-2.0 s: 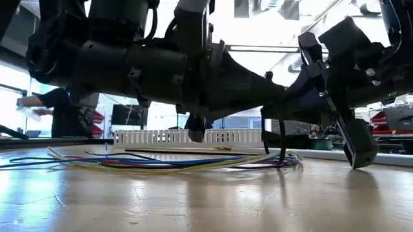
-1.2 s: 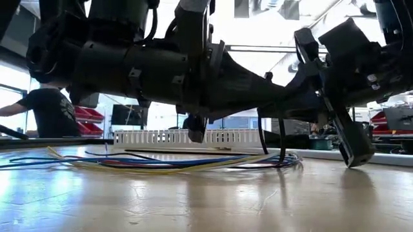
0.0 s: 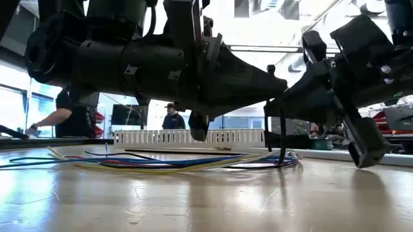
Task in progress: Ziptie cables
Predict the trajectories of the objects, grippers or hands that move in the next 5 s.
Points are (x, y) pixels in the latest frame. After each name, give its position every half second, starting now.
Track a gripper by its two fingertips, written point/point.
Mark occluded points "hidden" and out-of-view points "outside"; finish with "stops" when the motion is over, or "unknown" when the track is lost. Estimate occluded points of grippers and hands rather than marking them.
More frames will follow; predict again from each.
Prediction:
black zip tie: (275, 124) (273, 122) (273, 122) (272, 122) (272, 122) (274, 123) (275, 130) (276, 130) (274, 129) (278, 130) (283, 131)
left gripper: (286, 85)/(284, 84) (287, 86)/(285, 84) (287, 86)/(285, 84) (287, 86)/(285, 85) (287, 87)/(285, 85) (286, 94)/(284, 93) (283, 108)/(281, 106) (283, 108)/(281, 106) (285, 107)/(283, 105) (295, 110)/(293, 107) (307, 117)/(305, 115)
right gripper: (265, 111)/(265, 108) (261, 107)/(261, 103) (262, 106)/(262, 102) (260, 105)/(260, 102) (260, 104)/(260, 100) (260, 101)/(260, 97) (261, 94)/(261, 90) (268, 95)/(265, 86) (280, 92)/(277, 86) (302, 84)/(299, 79) (304, 97)/(299, 90)

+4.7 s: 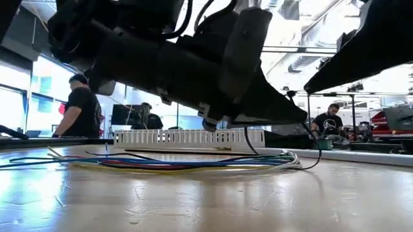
black zip tie: (283, 131) (283, 131) (282, 131) (284, 131) (285, 129) (286, 127) (287, 125) (291, 123) (293, 121) (291, 126) (288, 130)
left gripper: (307, 117)/(305, 115) (307, 117)/(305, 115) (307, 117)/(305, 115) (309, 127)/(307, 121) (314, 74)/(315, 68) (319, 75)/(319, 70) (324, 89)/(321, 86) (324, 86)/(322, 83) (324, 86)/(322, 83) (322, 93)/(320, 90) (319, 100)/(317, 96)
right gripper: (308, 92)/(305, 87) (301, 100)/(294, 91) (296, 103)/(290, 95) (307, 102)/(301, 95) (321, 102)/(316, 96) (325, 98)/(321, 92) (331, 95)/(328, 89) (361, 101)/(357, 94) (380, 105)/(376, 98) (359, 104)/(354, 98) (337, 103)/(333, 97)

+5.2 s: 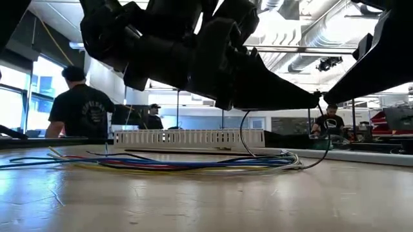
multicolored cable bundle: (177, 164) (177, 164) (177, 164) (177, 164) (177, 164) (183, 155) (186, 150) (185, 150) (185, 150) (186, 153) (186, 157)
black zip tie: (287, 131) (286, 129) (285, 126) (283, 123) (291, 118) (310, 111) (326, 108) (325, 109) (324, 109) (322, 112) (321, 117)
left gripper: (318, 103)/(316, 99) (322, 92)/(319, 92) (327, 81)/(322, 85) (325, 83)/(321, 85) (325, 84)/(322, 82) (320, 97)/(318, 94) (318, 106)/(316, 102) (315, 108)/(313, 104) (315, 107)/(313, 104) (316, 105)/(313, 104) (317, 102)/(313, 105)
right gripper: (328, 103)/(324, 97) (330, 100)/(325, 94) (331, 97)/(327, 92) (326, 89)/(322, 84) (349, 92)/(345, 86) outside outside outside (350, 121)/(342, 110) (350, 121)/(342, 112) (349, 123)/(342, 115)

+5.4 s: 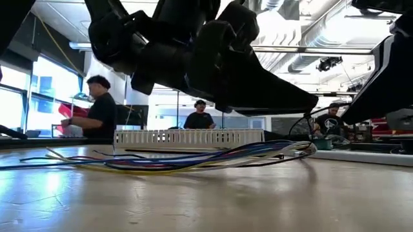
multicolored cable bundle: (187, 160) (188, 162) (189, 163) (190, 164) (193, 164) (195, 160) (195, 163) (195, 165) stops
black zip tie: (320, 121) (324, 125) (325, 127) (325, 127) (328, 127) (329, 119) (331, 123) (334, 130) (336, 138) (336, 140) (336, 142)
left gripper: (318, 100)/(312, 106) (324, 111)/(319, 116) (325, 121)/(321, 122) (327, 134)/(319, 135) (336, 142)/(325, 134) (343, 121)/(332, 128) (338, 118)/(331, 126) (335, 127)/(331, 131) (332, 137)/(329, 138) (332, 140)/(329, 140) (332, 142)/(329, 141)
right gripper: (348, 124)/(341, 118) (348, 124)/(341, 118) (349, 124)/(342, 118) (349, 124)/(342, 119) (352, 125)/(345, 119) (354, 125)/(347, 118) (357, 126)/(351, 120) (372, 131)/(367, 126) outside outside outside

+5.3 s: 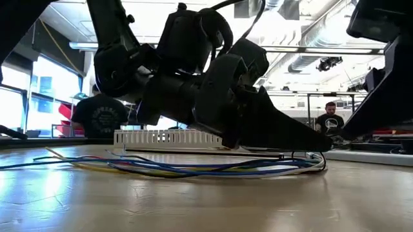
multicolored cable bundle: (194, 168) (194, 168) (192, 167) (192, 168) (192, 168) (194, 167) (196, 168) (198, 170) (204, 170) stops
black zip tie: (336, 143) (344, 144) (354, 149) (352, 150) (351, 150) (355, 152) (358, 156) (355, 156) (355, 151) stops
black zip tie: (205, 153) (205, 153) (205, 153) (205, 153) (205, 153) (205, 153) (205, 153) (205, 153) (204, 153) (200, 154) (196, 154)
left gripper: (332, 144)/(329, 142) (332, 146)/(330, 144) (328, 149)/(325, 147) (327, 151)/(324, 150) (327, 151)/(324, 150) (330, 150)/(328, 147) (330, 150)/(327, 146) (296, 123)/(296, 116) (243, 67)/(252, 54) (232, 90)/(239, 78) (220, 114)/(226, 101)
right gripper: (348, 139)/(341, 132) (363, 139)/(356, 134) outside outside outside (367, 157)/(361, 150) (405, 166)/(400, 159) outside (380, 102)/(356, 92) (336, 122)/(319, 115) (291, 141)/(282, 138)

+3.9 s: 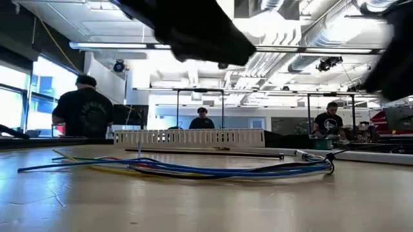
black zip tie: (205, 153) (201, 154) (197, 154) (190, 155) (179, 157) (175, 158) stops
left gripper: (245, 62)/(254, 50) (234, 85)/(241, 73) (222, 109)/(228, 96) (221, 133)/(226, 122) (234, 158)/(239, 152) (226, 156)/(232, 153) (215, 130)/(221, 128) (209, 96)/(214, 92) (206, 77)/(210, 72) (206, 79)/(210, 74) (208, 90)/(213, 86)
right gripper: (389, 99)/(363, 88) (345, 118)/(327, 110) (300, 137)/(290, 133) (274, 142)/(268, 140) (276, 126)/(269, 122) (309, 100)/(303, 95) (311, 113)/(302, 108) (292, 139)/(277, 134) (279, 158)/(264, 152) (275, 164)/(266, 160) (269, 166)/(263, 162)

